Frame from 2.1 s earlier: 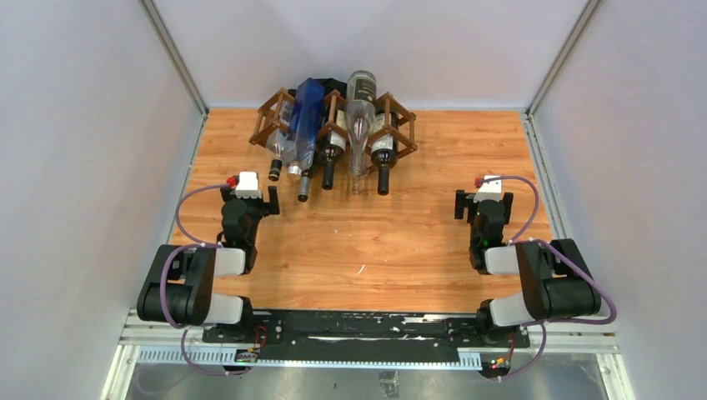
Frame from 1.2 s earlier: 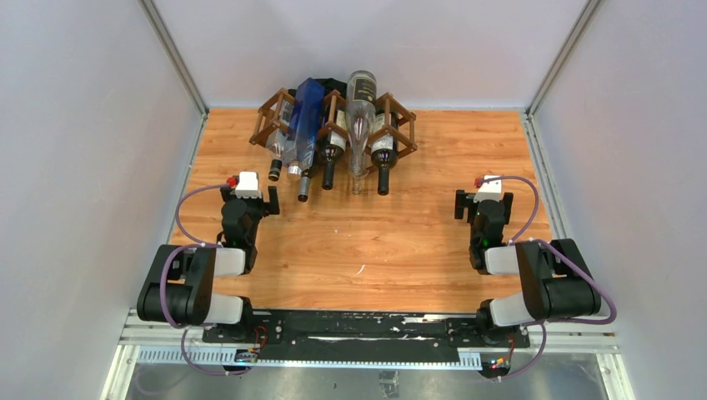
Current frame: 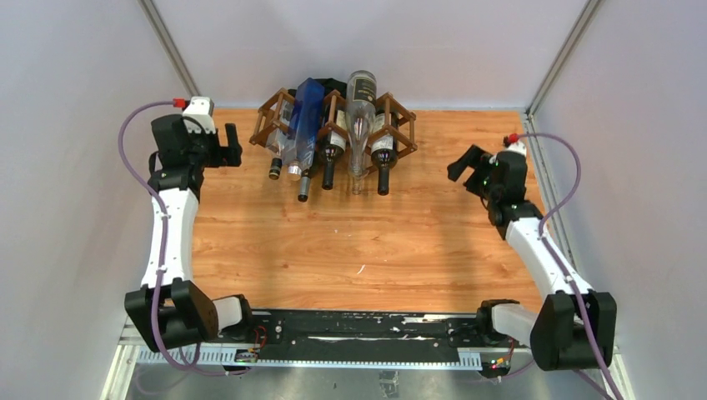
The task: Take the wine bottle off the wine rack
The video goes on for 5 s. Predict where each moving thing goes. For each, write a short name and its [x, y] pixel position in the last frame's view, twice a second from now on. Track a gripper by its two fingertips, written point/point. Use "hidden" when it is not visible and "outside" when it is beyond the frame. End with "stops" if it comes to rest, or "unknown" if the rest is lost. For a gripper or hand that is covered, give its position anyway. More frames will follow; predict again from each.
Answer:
blue square bottle: [305, 124] [305, 124] [305, 124] [305, 124] [305, 124] [303, 120] [311, 135] [321, 161] [319, 184] [316, 209] [310, 219]
robot's left gripper: [207, 147]/[241, 148] [215, 150]/[247, 151] [218, 154]/[250, 155] [222, 156]/[252, 159] [224, 157]/[254, 161] [229, 157]/[258, 162] [224, 132]/[253, 148] [242, 124]/[264, 158] [281, 166]/[286, 204] [295, 189]/[291, 220] [296, 194]/[292, 218]
robot's right gripper: [450, 167]/[476, 180] [375, 140]/[405, 141] [294, 153]/[325, 146] [285, 158]/[315, 156] [285, 145]/[314, 149] [290, 142]/[309, 147] [305, 154]/[325, 155] [321, 180]/[340, 179] [323, 208]/[340, 204] [323, 228]/[337, 222] [317, 236]/[331, 229]

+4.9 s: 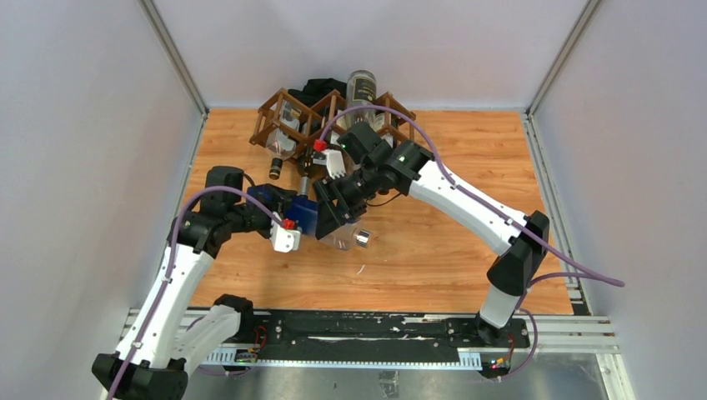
blue square bottle: [309, 217] [314, 226] [321, 163] [328, 158] [328, 167] [354, 172] [414, 158] [447, 144] [451, 137] [438, 122] [435, 119]
robot's left gripper: [296, 196]/[292, 219] [302, 202]/[299, 225] [301, 166]/[312, 191] [326, 177]/[329, 199] [331, 193]/[329, 214] [322, 158]/[332, 185] [284, 144]/[307, 165] [276, 136]/[302, 152] [273, 130]/[300, 146] stops
robot's right gripper: [317, 236]/[331, 229] [321, 215]/[338, 198] [366, 177]/[387, 158] [357, 176]/[372, 151] [321, 169]/[329, 146] [332, 169]/[343, 157] [406, 146]/[427, 137] [444, 125]/[469, 123] [443, 122]/[465, 122] [431, 106]/[452, 107] [429, 104]/[449, 105]

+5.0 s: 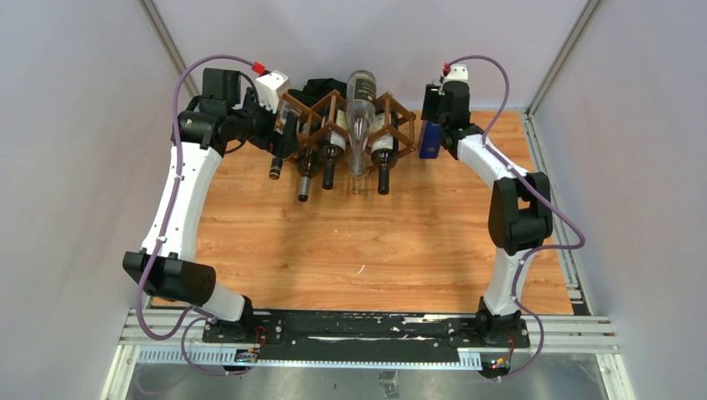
round clear glass bottle: [360, 116] [360, 116] [360, 116] [360, 116] [360, 116] [358, 114] [338, 120] [332, 142] [333, 181] [335, 206] [334, 209]
robot's left gripper: [274, 130]/[300, 146] [272, 129]/[298, 147] [269, 128]/[296, 146] [268, 130]/[296, 148] [267, 131]/[295, 149] [268, 136]/[296, 159] [271, 138]/[293, 169] [281, 147]/[294, 184] [300, 158]/[305, 194] [317, 183]/[311, 216] [315, 179]/[311, 211]
robot's right gripper: [429, 104]/[449, 105] [430, 96]/[460, 97] [412, 105]/[446, 104] [350, 154]/[371, 151] [343, 158]/[359, 158] [348, 158]/[358, 159] [347, 161]/[356, 161] [353, 189]/[361, 188] [361, 234]/[369, 232] [358, 246]/[366, 243] [351, 248]/[361, 242]

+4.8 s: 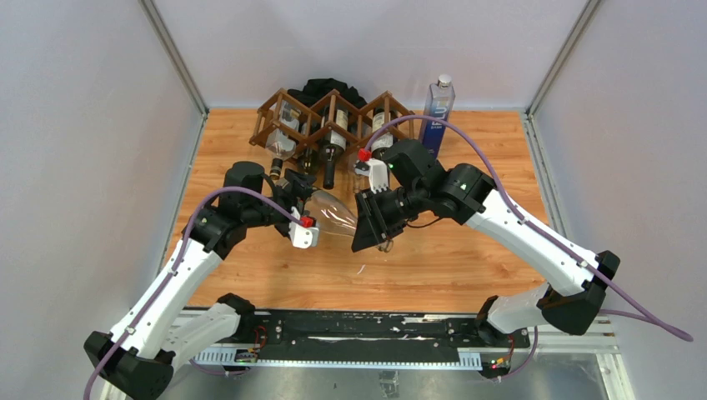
round clear glass bottle: [334, 212] [334, 203] [329, 180] [332, 167] [336, 161] [396, 168] [456, 165] [466, 151] [472, 137] stops
robot's left gripper: [316, 179]/[311, 214] [314, 171]/[313, 203] [305, 152]/[317, 185] [309, 142]/[326, 179] [318, 171]/[331, 205] [311, 151]/[329, 183] [268, 126]/[297, 147] [259, 126]/[290, 141] [260, 121]/[291, 136] stops
robot's right gripper: [353, 249]/[361, 245] [341, 237]/[360, 221] [350, 198]/[373, 177] [351, 158]/[371, 138] [328, 144]/[338, 135] [354, 144]/[367, 136] [448, 136]/[464, 134] [484, 120]/[499, 122] [475, 110]/[489, 111] [481, 108]/[495, 110] [474, 101]/[502, 107]

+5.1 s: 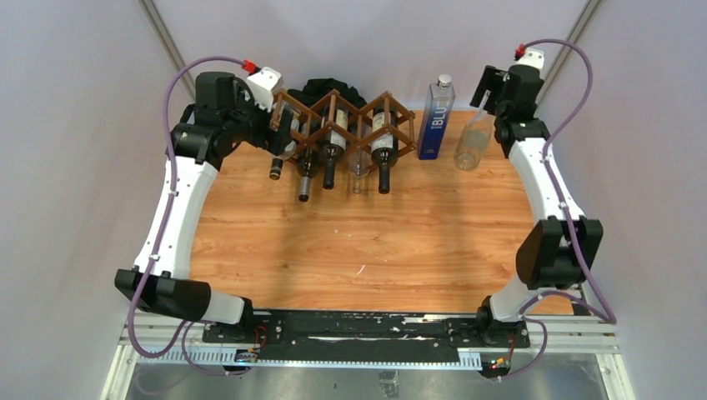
square clear bottle with dark cap: [283, 135] [283, 135] [283, 135] [283, 135] [283, 135] [283, 135] [283, 135] [283, 135] [279, 143] [271, 162] [271, 182]
robot's left gripper: [260, 120]/[291, 137] [240, 124]/[271, 136] [253, 166]/[276, 172] [266, 161]/[284, 161] [275, 163]/[286, 161] [272, 170]/[291, 165] [278, 164]/[289, 161] [283, 168]/[290, 165] [279, 180]/[287, 177] [255, 201]/[264, 202] [231, 203]/[239, 211]
robot's right gripper: [480, 91]/[511, 99] [399, 109]/[432, 109] [332, 174]/[360, 162] [344, 183]/[372, 171] [346, 183]/[374, 170] [345, 184]/[376, 169] [348, 183]/[379, 169] [348, 183]/[379, 169] [343, 179]/[374, 163] [328, 179]/[354, 155] [319, 196]/[337, 165]

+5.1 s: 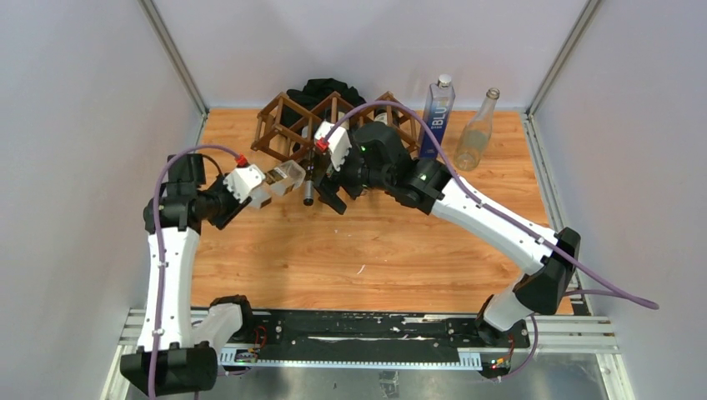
square clear bottle with dark cap: [272, 186] [279, 203] [295, 214] [313, 224] [322, 224] [330, 213] [381, 169] [440, 159] [445, 149] [442, 146] [441, 145]
robot's left gripper: [229, 204]/[236, 213] [241, 204]/[243, 217] [266, 210]/[265, 223] [283, 211]/[280, 223] [284, 206]/[281, 219] [291, 174]/[285, 216] [274, 131]/[294, 169] [255, 118]/[287, 140] [242, 125]/[277, 138] [246, 127]/[279, 139] [254, 128]/[285, 142]
robot's right gripper: [319, 198]/[336, 167] [315, 209]/[326, 175] [313, 223]/[318, 186] [316, 245]/[315, 206] [306, 241]/[308, 203] [313, 229]/[317, 201] [369, 180]/[388, 157] [429, 154]/[455, 149] [436, 143]/[460, 142] stops

